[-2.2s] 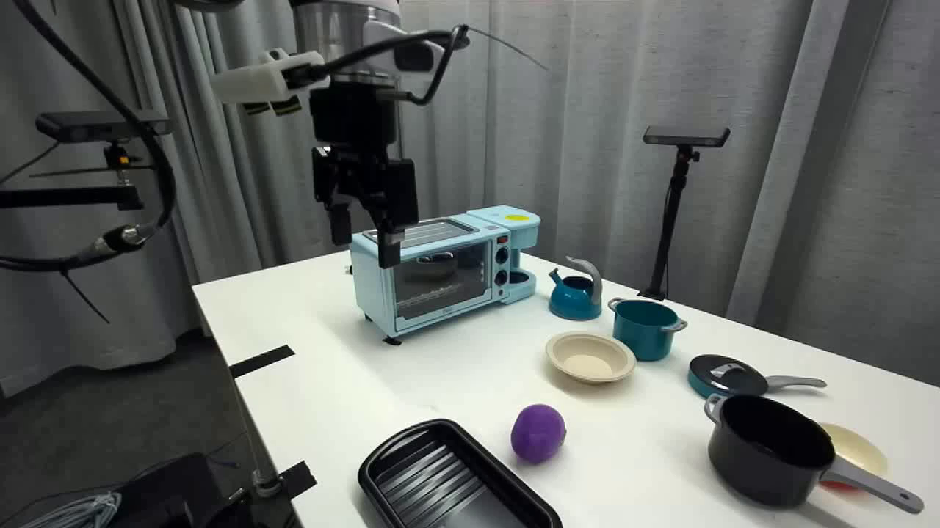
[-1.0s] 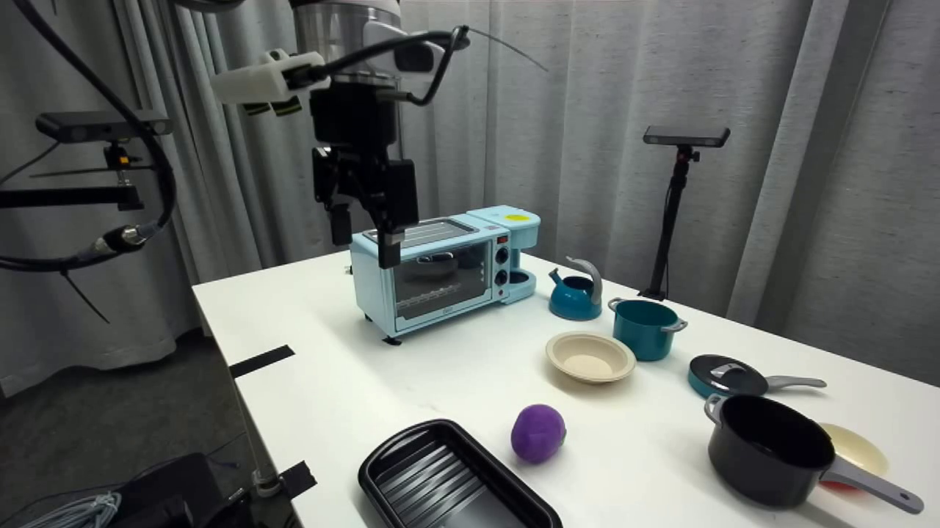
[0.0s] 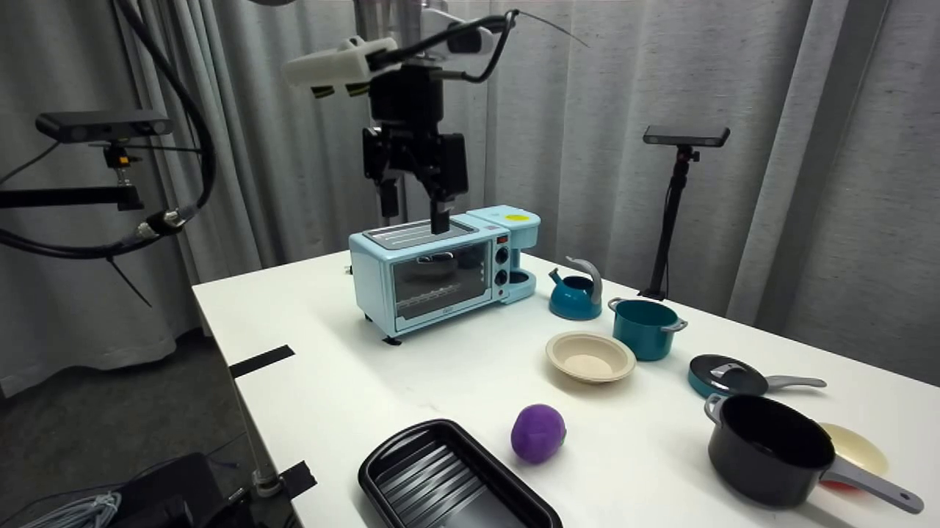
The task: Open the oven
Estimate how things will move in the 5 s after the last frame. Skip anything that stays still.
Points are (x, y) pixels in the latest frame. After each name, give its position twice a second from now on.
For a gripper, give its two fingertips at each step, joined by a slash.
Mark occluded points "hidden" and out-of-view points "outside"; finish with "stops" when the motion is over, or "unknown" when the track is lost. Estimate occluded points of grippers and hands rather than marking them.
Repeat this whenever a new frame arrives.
gripper: (441, 232)/(394, 217) (462, 215)/(416, 204) (463, 229)/(422, 218) (466, 227)/(425, 216) (465, 235)/(424, 224) (479, 236)/(439, 226) (482, 248)/(444, 239) (486, 254)/(447, 247) (486, 259)/(448, 253) (492, 271)/(453, 266) (506, 282)/(465, 280)

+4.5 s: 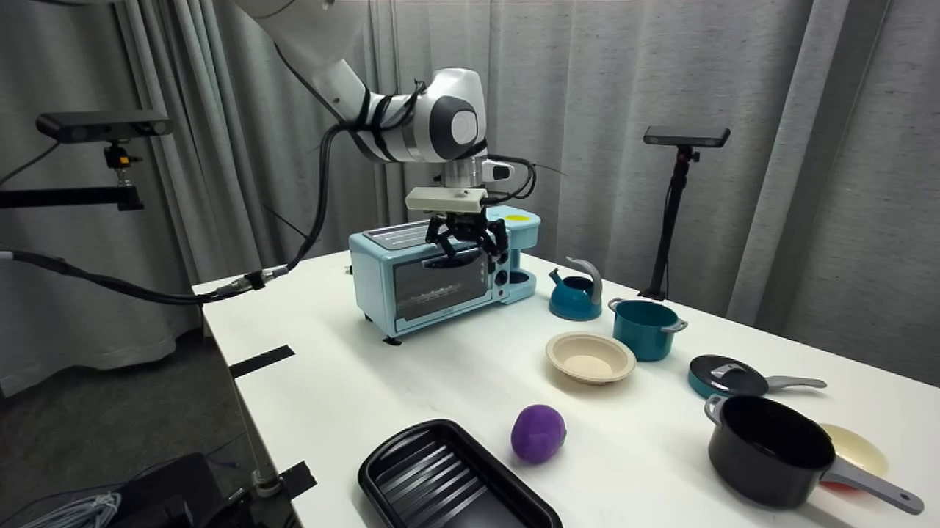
glass oven door with black handle: (445, 283) (451, 292) (457, 301) (464, 323) (466, 331) stops
gripper: (491, 270)/(452, 265) (505, 281)/(464, 279) (522, 303)/(480, 305) (530, 336)/(488, 344) (527, 343)/(485, 355) (523, 339)/(482, 351) (502, 309)/(463, 318) (505, 277)/(466, 284) (504, 250)/(463, 255) (503, 231)/(461, 235) (508, 221)/(464, 225)

